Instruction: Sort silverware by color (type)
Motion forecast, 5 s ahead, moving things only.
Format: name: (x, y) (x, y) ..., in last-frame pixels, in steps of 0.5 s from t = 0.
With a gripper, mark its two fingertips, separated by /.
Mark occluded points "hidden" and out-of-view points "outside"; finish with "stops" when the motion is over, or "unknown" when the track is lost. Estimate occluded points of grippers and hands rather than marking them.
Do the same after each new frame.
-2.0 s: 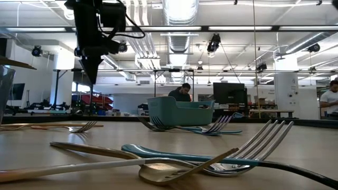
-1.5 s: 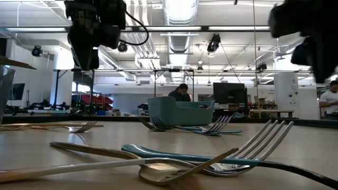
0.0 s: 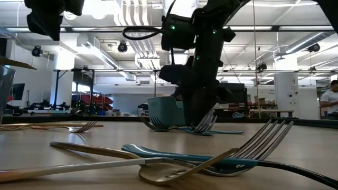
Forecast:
silver fork with pale pink handle: (193, 127) (193, 127) (193, 127) (194, 127) (200, 127) (197, 116) (182, 89) (178, 86) (186, 106) (188, 111) (188, 111)
silver fork with teal handle: (176, 128) (176, 128) (176, 128) (176, 128) (171, 128) (167, 128) stops
robot's left gripper: (57, 39)/(57, 39) (57, 40)/(57, 40) (57, 40)/(57, 40) (57, 40)/(57, 40) (59, 41)/(59, 41) (61, 42)/(61, 42) (66, 43)/(66, 43) (70, 47)/(70, 47) (71, 51)/(71, 51) stops
robot's right gripper: (191, 124)/(196, 125) (190, 122)/(195, 123) (185, 122)/(191, 123) (188, 131)/(192, 132) (190, 132)/(193, 132) (194, 121)/(194, 121) (178, 79)/(178, 79) (178, 90)/(178, 90) (181, 92)/(181, 91) (192, 90)/(194, 92) (192, 91)/(196, 92)

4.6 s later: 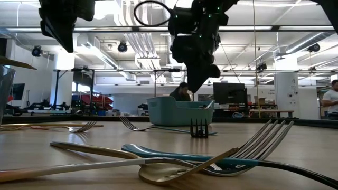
dark fork with teal handle: (200, 130) (200, 130) (200, 130) (200, 130) (201, 130) (202, 122) (205, 84) (240, 33) (309, 3) hidden hidden
silver fork with teal handle: (166, 128) (166, 128) (166, 128) (166, 128) (162, 127) (155, 128) stops
robot's left gripper: (71, 51)/(71, 51) (71, 51)/(71, 51) (71, 51)/(71, 51) (75, 54)/(75, 54) (75, 48)/(75, 48) (74, 42)/(74, 42) (68, 34)/(68, 34) (60, 27)/(60, 27) (65, 17)/(65, 17) (90, 2)/(90, 2) (105, 19)/(105, 19)
robot's right gripper: (192, 90)/(194, 92) (192, 90)/(197, 91) (204, 97)/(210, 98) (197, 115)/(204, 117) (198, 131)/(205, 132) (201, 130)/(201, 130) (182, 101)/(182, 101) (198, 19)/(198, 20) outside outside outside

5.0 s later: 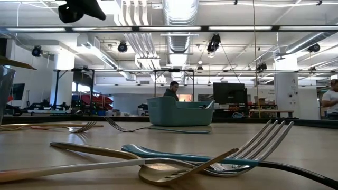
silver fork with teal handle: (155, 129) (155, 129) (155, 129) (155, 129) (155, 129) (155, 129) (155, 129) (157, 128) (162, 99) hidden hidden
robot's left gripper: (105, 19)/(105, 19) (112, 28)/(112, 28) (113, 24)/(113, 24) (87, 13)/(87, 13) (42, 12)/(42, 12) (19, 26)/(19, 26) (29, 29)/(29, 29) (34, 31)/(34, 31) (35, 31)/(35, 31) (41, 28)/(41, 28) (60, 16)/(60, 16)
robot's right gripper: outside outside outside (286, 45)/(284, 51) (207, 78)/(211, 83) (158, 97)/(160, 98) (157, 120)/(160, 120) (160, 138)/(162, 137) (165, 129)/(165, 129) (179, 18)/(179, 18) outside

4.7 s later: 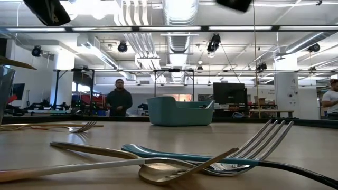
robot's left gripper: (50, 22)/(50, 22) (67, 15)/(67, 15) (77, 32)/(77, 32) (81, 27)/(81, 27) (70, 21)/(70, 21) (44, 13)/(44, 13) (25, 47)/(25, 47) (30, 100)/(30, 100) (45, 94)/(45, 94) (28, 106)/(27, 106) (32, 114)/(36, 115)
robot's right gripper: outside outside outside outside outside outside outside outside/(335, 50) (319, 48)/(318, 53) (278, 54)/(280, 57) (269, 55)/(272, 59)

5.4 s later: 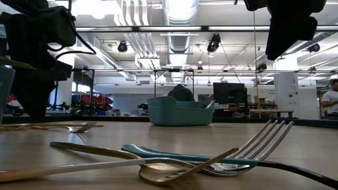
gold fork: (33, 125) (33, 125) (31, 125) (37, 89) (46, 20) (18, 40) (6, 56) (6, 61) stops
robot's left gripper: (30, 116)/(38, 117) (15, 125)/(23, 128) (19, 130)/(19, 130) (48, 103)/(48, 103) (52, 20)/(52, 20) outside outside (38, 54)/(34, 55) (46, 99)/(43, 101) (100, 78)/(99, 77) (127, 50)/(127, 48)
robot's right gripper: (269, 55)/(271, 58) (271, 57)/(270, 59) (275, 61)/(273, 63) (275, 61)/(273, 63) (274, 62)/(272, 63) (273, 65)/(270, 66) (269, 63)/(267, 65) (253, 63)/(251, 65) (229, 64)/(230, 65) (225, 63)/(227, 64) (225, 63)/(227, 64)

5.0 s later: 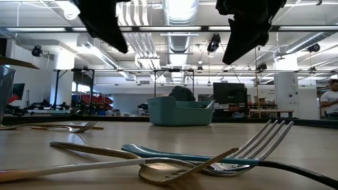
gold fork: (46, 126) (46, 126) (46, 126) (46, 126) (46, 126) (46, 126) (48, 125) (49, 126) (57, 112) (36, 23) (9, 48)
silver fork with salmon handle: (67, 128) (67, 128) (67, 128) (67, 128) (67, 128) (67, 128) (66, 119) (41, 130) stops
robot's left gripper: (127, 50)/(127, 48) (130, 43)/(130, 41) (125, 43)/(124, 41) (127, 44)/(126, 41) (97, 84)/(96, 82) (43, 120)/(41, 120) (27, 128)/(24, 129) (26, 129)/(25, 129) (39, 115)/(39, 115) outside outside

